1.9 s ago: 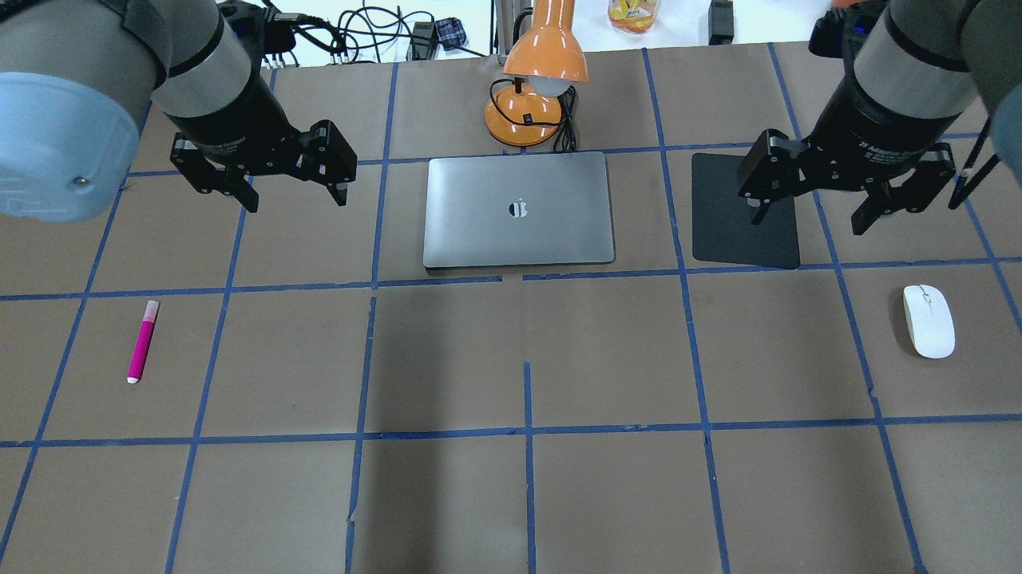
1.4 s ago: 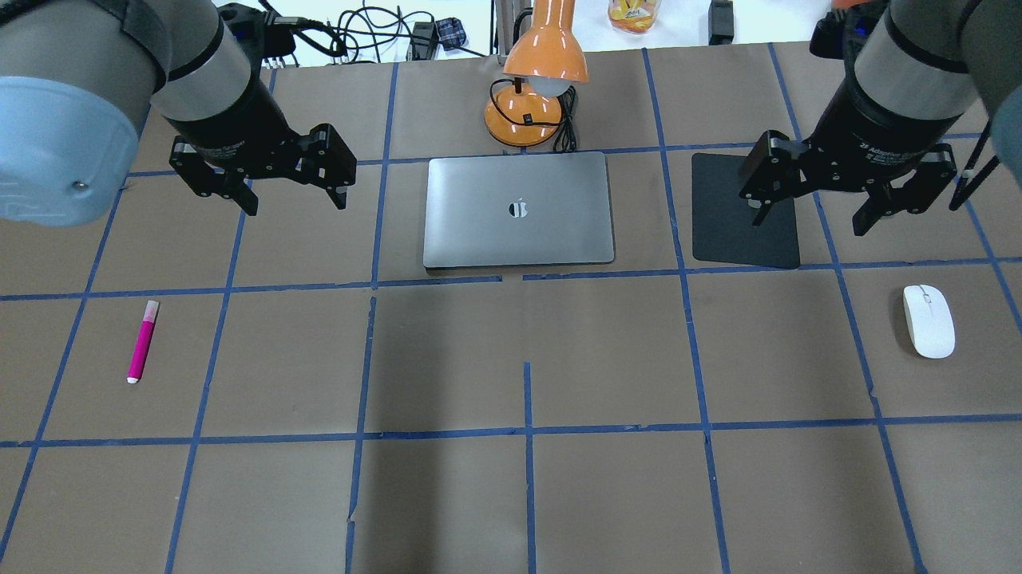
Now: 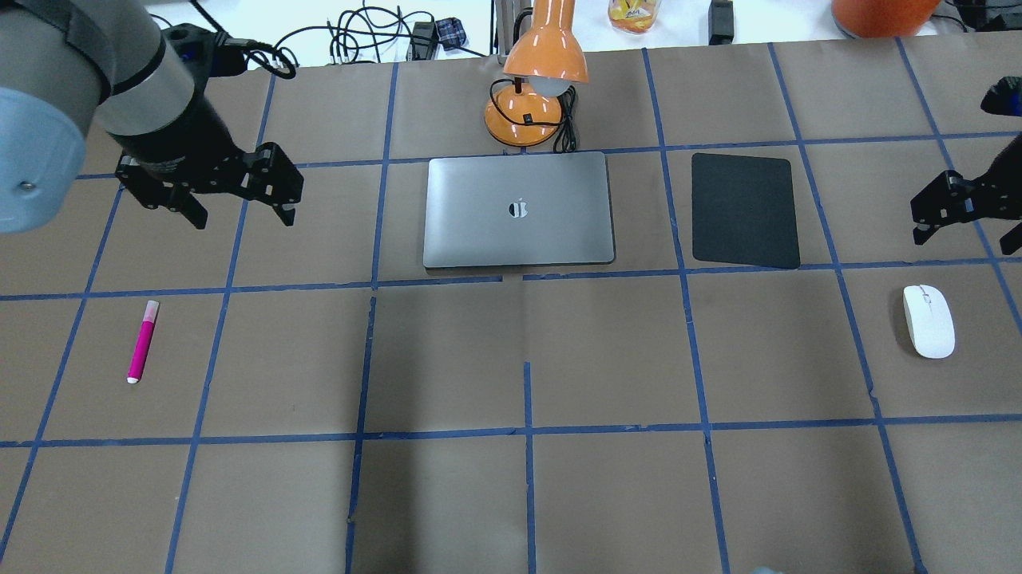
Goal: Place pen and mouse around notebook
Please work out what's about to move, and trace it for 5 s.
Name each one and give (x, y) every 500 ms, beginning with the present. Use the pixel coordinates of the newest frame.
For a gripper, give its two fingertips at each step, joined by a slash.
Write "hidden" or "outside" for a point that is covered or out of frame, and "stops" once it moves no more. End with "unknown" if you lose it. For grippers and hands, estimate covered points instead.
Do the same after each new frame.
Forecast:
pink pen: (142, 341) (142, 341) (142, 341) (142, 341) (141, 341) (139, 341) (154, 337) (220, 316) (328, 319) (436, 322) (503, 325)
white computer mouse: (928, 320) (928, 320) (928, 320) (928, 320) (928, 320) (928, 320) (928, 320) (924, 314) (903, 272) (881, 230) (840, 200)
robot's left gripper: (208, 222)/(289, 219) (102, 271)/(178, 268) (68, 310)/(132, 314) (93, 328)/(149, 329) (123, 340)/(163, 338) (139, 345)/(150, 344) (146, 342)/(157, 340) (218, 319)/(229, 314) (358, 308)/(367, 299) (457, 311)/(460, 300) (514, 337)/(515, 326)
robot's right gripper: (920, 238)/(1001, 247) (945, 265)/(1017, 273) (927, 286)/(992, 291) (911, 296)/(972, 301) (902, 302)/(962, 307) (895, 316)/(955, 321) (898, 317)/(953, 321) (906, 317)/(946, 320) (912, 306)/(953, 309) (882, 246)/(924, 247) (805, 183)/(844, 184)

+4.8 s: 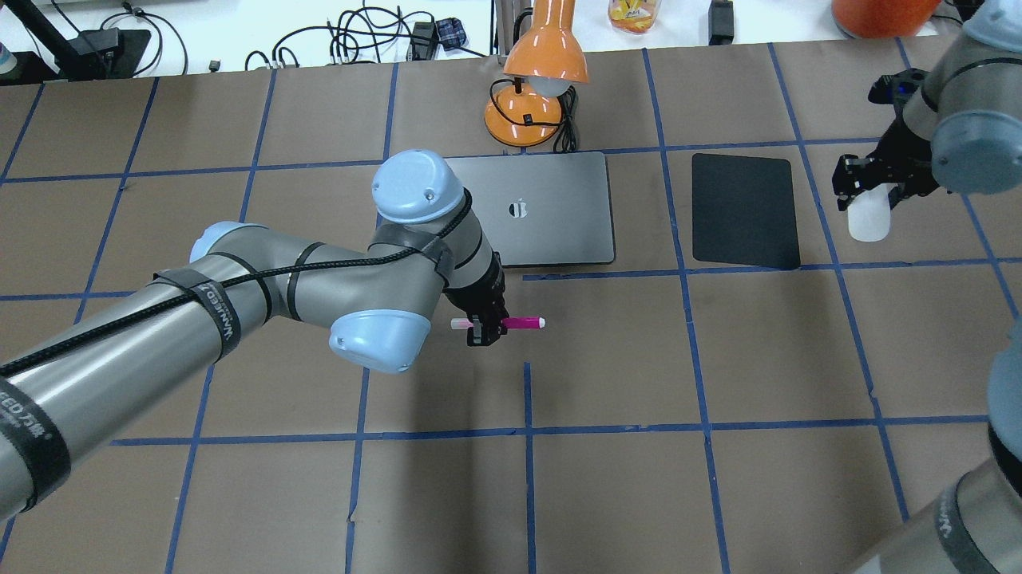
pink pen: (498, 324) (510, 327) (521, 331) stops
white computer mouse: (869, 206) (801, 192) (739, 181) (741, 190) stops
robot's left gripper: (498, 329)/(500, 318) (522, 337)/(523, 327) (522, 340)/(524, 322) (498, 322)/(515, 272) (426, 268)/(483, 227) (281, 225)/(361, 211) (235, 212)/(317, 203) (227, 213)/(311, 203) (213, 212)/(299, 204) (197, 210)/(285, 205) (198, 210)/(285, 204)
robot's right gripper: (845, 206)/(885, 207) (752, 168)/(788, 168) (720, 182)/(755, 183) (723, 192)/(760, 193) (721, 184)/(777, 185) (742, 169)/(810, 170) (750, 197)/(831, 195) (742, 226)/(823, 227) (743, 212)/(826, 213) (750, 209)/(835, 211) (750, 208)/(835, 210)

